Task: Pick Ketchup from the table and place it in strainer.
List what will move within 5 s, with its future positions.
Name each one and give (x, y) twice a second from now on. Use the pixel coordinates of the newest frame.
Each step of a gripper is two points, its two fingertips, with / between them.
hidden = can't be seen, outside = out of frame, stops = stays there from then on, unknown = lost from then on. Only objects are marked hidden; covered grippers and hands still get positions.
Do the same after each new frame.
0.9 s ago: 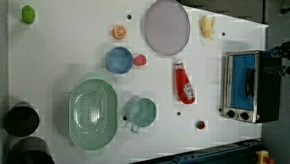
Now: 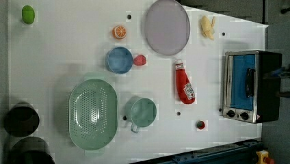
red ketchup bottle: (184, 84) (184, 84) (184, 84) (184, 84) (183, 83) (193, 84) (217, 78) (211, 75) (142, 99) (98, 115) (89, 116)
robot gripper: (265, 76)/(278, 94) (228, 84)/(236, 92) (198, 88)/(202, 87) (186, 87)/(190, 87) (177, 90)/(181, 90) (187, 92)/(190, 92) (209, 86)/(213, 87) (201, 85)/(205, 86) (131, 111)/(135, 111) (92, 123)/(96, 122) (121, 109)/(125, 110)

